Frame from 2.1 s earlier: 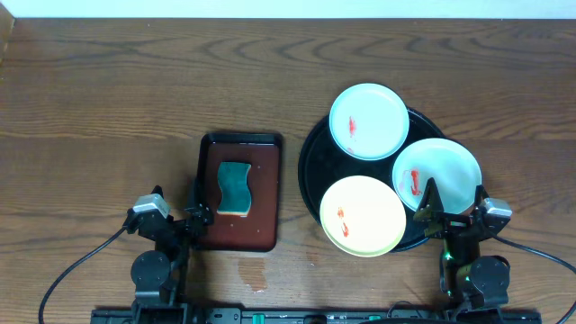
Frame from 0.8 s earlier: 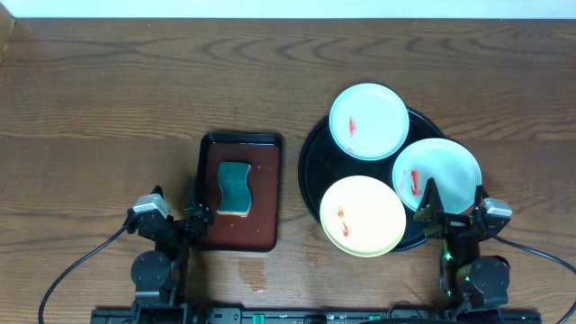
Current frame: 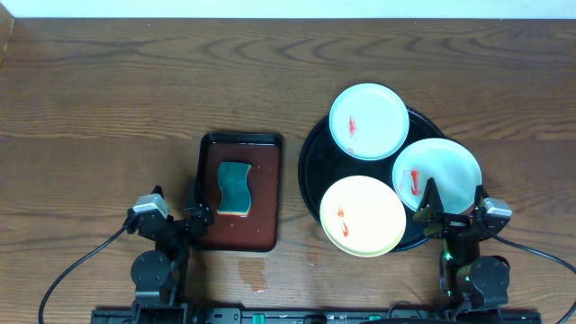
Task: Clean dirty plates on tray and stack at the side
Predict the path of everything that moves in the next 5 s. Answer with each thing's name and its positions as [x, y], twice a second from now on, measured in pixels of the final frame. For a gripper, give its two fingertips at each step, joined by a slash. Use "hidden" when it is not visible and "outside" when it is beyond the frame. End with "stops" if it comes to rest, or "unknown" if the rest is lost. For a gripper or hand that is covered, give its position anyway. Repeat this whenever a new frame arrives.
yellow plate: [363, 216] [363, 216] [363, 216] [363, 216] [363, 216] [363, 216] [362, 215] [354, 203] [357, 197] [355, 197] [350, 193]
robot's left gripper: [159, 189]/[193, 181] [161, 190]/[195, 181] [172, 185]/[204, 179] [152, 161]/[191, 151] [174, 159]/[211, 147] [210, 175]/[244, 170] [216, 182]/[250, 179] [217, 182]/[247, 179] [212, 181]/[243, 178] [210, 180]/[241, 177] [209, 188]/[238, 184]
robot's right gripper: [431, 179]/[476, 187] [425, 181]/[469, 186] [421, 179]/[466, 178] [422, 149]/[474, 148] [402, 127]/[451, 131] [381, 187]/[409, 188] [389, 224]/[406, 227] [391, 206]/[391, 206] [390, 193]/[403, 196] [388, 195]/[390, 196] [387, 193]/[387, 193]

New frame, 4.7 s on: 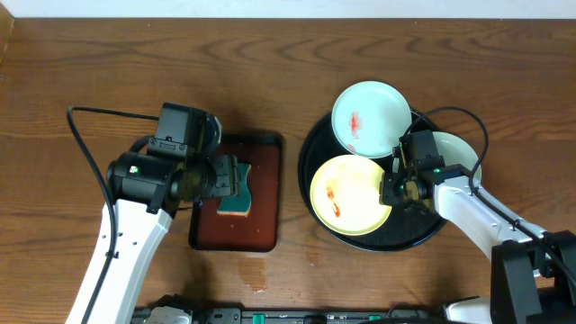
green and yellow sponge: [234, 189] [234, 189] [237, 191] [237, 191] [237, 192] [237, 193] [237, 191] [237, 192] [237, 192] [237, 188] [284, 182]
robot's left gripper: [205, 180]/[236, 176] [214, 196]/[241, 191] [237, 196]/[239, 196] [221, 207]/[244, 203] [237, 209]/[239, 208] [226, 189]/[249, 185] [228, 179]/[234, 178] [221, 178]/[242, 175] [231, 195]/[240, 194] [234, 191]/[236, 191] [287, 167]/[289, 167]

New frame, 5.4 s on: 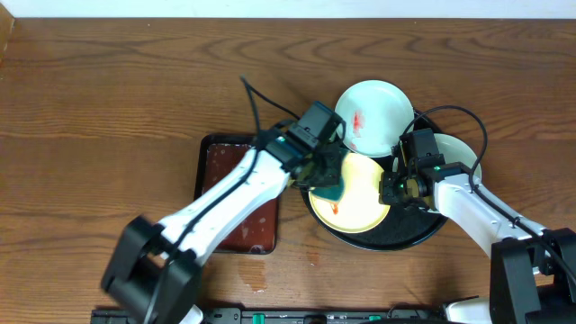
light blue plate with faint red smear: [373, 119] [375, 119] [382, 120] [389, 121] [390, 121] [376, 122] [382, 122] [373, 123] stops
light blue plate with bold red streak: [437, 173] [437, 174] [436, 182] [436, 187] [438, 186] [433, 183] stops
green and yellow sponge: [330, 178] [350, 195] [328, 183] [339, 180] [361, 182] [332, 188] [329, 184] [350, 191] [331, 184] [294, 172] [252, 174]
robot's left gripper: [329, 175]/[331, 175] [353, 198]/[355, 198] [313, 179]/[315, 179] [344, 178]/[346, 178] [361, 184]/[362, 184] [320, 191]/[322, 191] [322, 182]/[324, 182] [352, 195]/[356, 195] [319, 190]/[320, 190] [295, 163]/[297, 163] [230, 167]/[232, 167]

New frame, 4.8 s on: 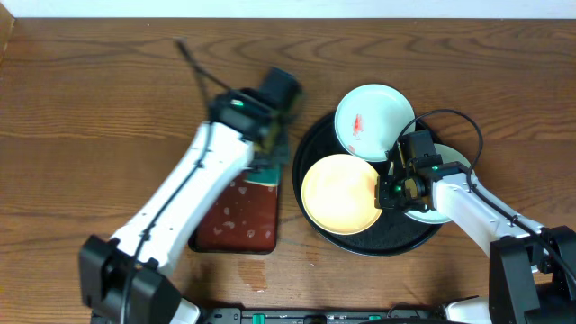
yellow plate: [342, 194] [342, 194] [339, 178] [293, 153] [255, 153] [251, 147] [253, 144] [256, 141] [254, 143] [252, 144] [256, 147]
green and yellow sponge: [265, 163] [232, 190] stops
robot's left gripper: [256, 158]/[258, 158] [215, 183]/[231, 179] [181, 168]/[217, 154] [153, 175]/[191, 158] [153, 181]/[191, 164] stops
robot's right gripper: [380, 199]/[380, 199] [379, 197]/[379, 197] [377, 169]/[377, 169] [325, 125]/[325, 125] [293, 128]/[293, 128] [288, 130]/[288, 130] [291, 126]/[291, 126] [286, 128]/[286, 128] [284, 128]/[284, 128] [275, 131]/[275, 131] [282, 135]/[282, 135]

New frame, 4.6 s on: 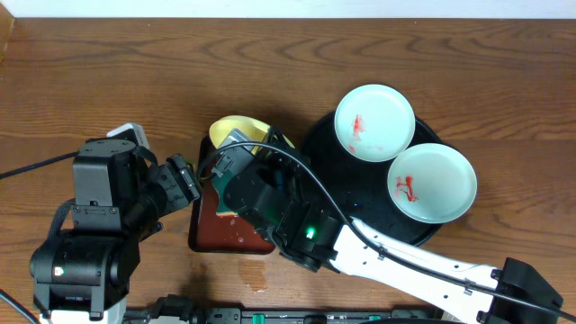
yellow plate: [252, 144] [256, 148] [277, 150] [373, 128] [473, 131] [517, 152] [509, 159] stops
light blue plate with faint red smear: [374, 123] [374, 123] [374, 123] [374, 123] [374, 123] [374, 123] [374, 123] [374, 123] [370, 120] [364, 116] [364, 116]
light blue plate with bold red streak: [432, 183] [432, 183] [432, 183] [432, 183] [432, 183] [432, 183] [432, 183] [432, 183] [431, 181] [420, 181] [395, 187]
robot's left gripper: [149, 182]/[188, 164] [149, 182]/[188, 164] [152, 182]/[190, 165] [158, 180]/[196, 165] [162, 178]/[201, 163] stops
robot's right gripper: [275, 130]/[275, 130] [287, 132]/[287, 132] [302, 138]/[302, 138] [410, 124]/[410, 124] [548, 151]/[548, 151] [546, 181]/[546, 181] [546, 160]/[560, 176] [465, 167]/[486, 177] [473, 186]/[473, 187] [466, 182]/[466, 182] [402, 191]/[402, 191]

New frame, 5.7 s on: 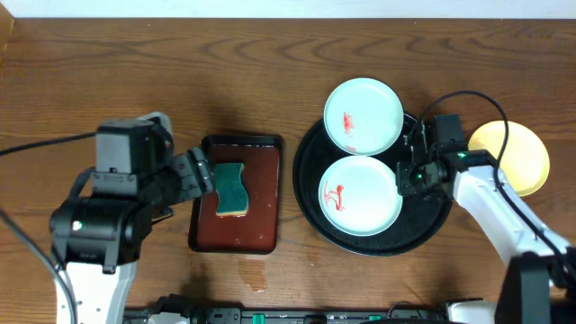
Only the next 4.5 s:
green and yellow sponge: [230, 189] [230, 189] [230, 189] [231, 191] [232, 190] [232, 190] [232, 189] [239, 191] [246, 193] [251, 168]
robot's left gripper: [171, 176]/[209, 164] [191, 178]/[229, 170] [193, 176]/[229, 168] [215, 199]/[239, 193] [235, 200]/[240, 199] [217, 173]/[238, 168] [229, 176]/[231, 175] [219, 189]/[243, 184] [244, 198]/[246, 198] [242, 173]/[245, 173]
robot's right gripper: [398, 183]/[407, 184] [400, 195]/[400, 195] stops

